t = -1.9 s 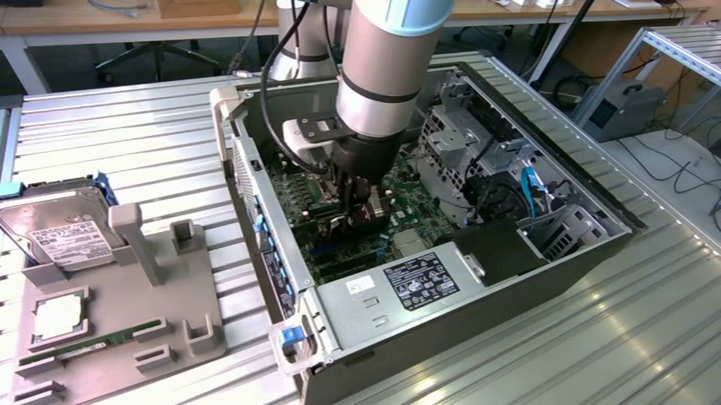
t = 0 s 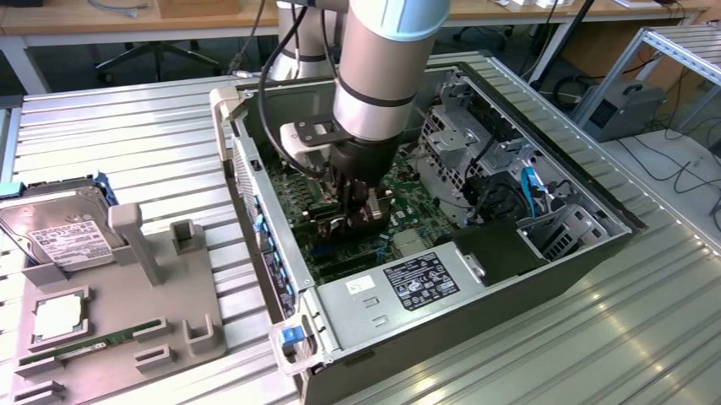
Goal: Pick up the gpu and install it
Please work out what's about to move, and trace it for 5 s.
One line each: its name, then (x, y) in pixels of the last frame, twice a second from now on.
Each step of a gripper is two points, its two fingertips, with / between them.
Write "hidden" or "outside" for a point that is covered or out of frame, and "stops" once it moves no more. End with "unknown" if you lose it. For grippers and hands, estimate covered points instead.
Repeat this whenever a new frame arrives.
gripper: (343, 214)/(347, 224) (339, 191)/(354, 223) (338, 187)/(356, 218) (340, 178)/(359, 209) (344, 164)/(363, 196) (346, 158)/(365, 190) (347, 152)/(366, 184) (347, 152)/(366, 184) (347, 152)/(366, 184) (352, 165)/(359, 175) (355, 170)/(356, 170)

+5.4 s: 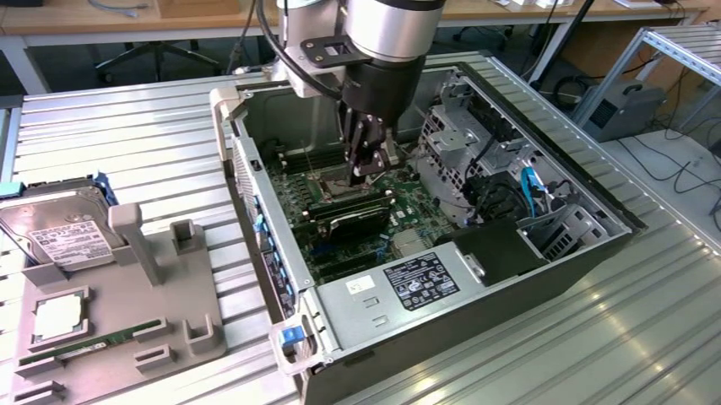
gripper: (354, 177)/(354, 177) (353, 186)/(353, 186) (352, 191)/(352, 191) (351, 195)/(351, 196) (350, 198)/(350, 198) (349, 205)/(349, 205) (347, 207)/(347, 207) stops

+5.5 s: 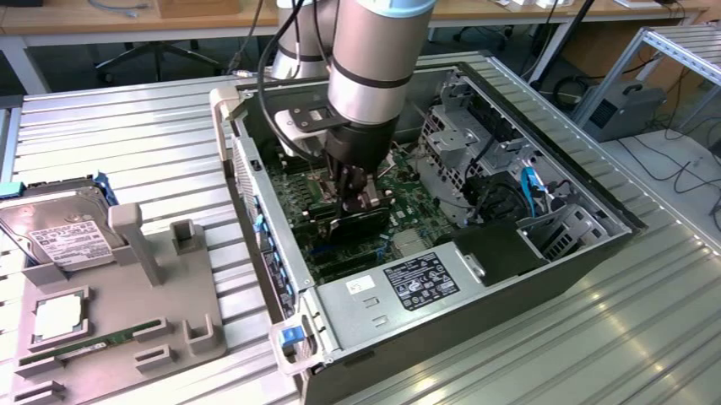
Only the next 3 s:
gripper: (342, 210)/(342, 211) (342, 210)/(342, 211) (342, 210)/(342, 211) (342, 207)/(343, 207) (345, 198)/(345, 198) (348, 187)/(348, 187) (356, 183)/(356, 183)

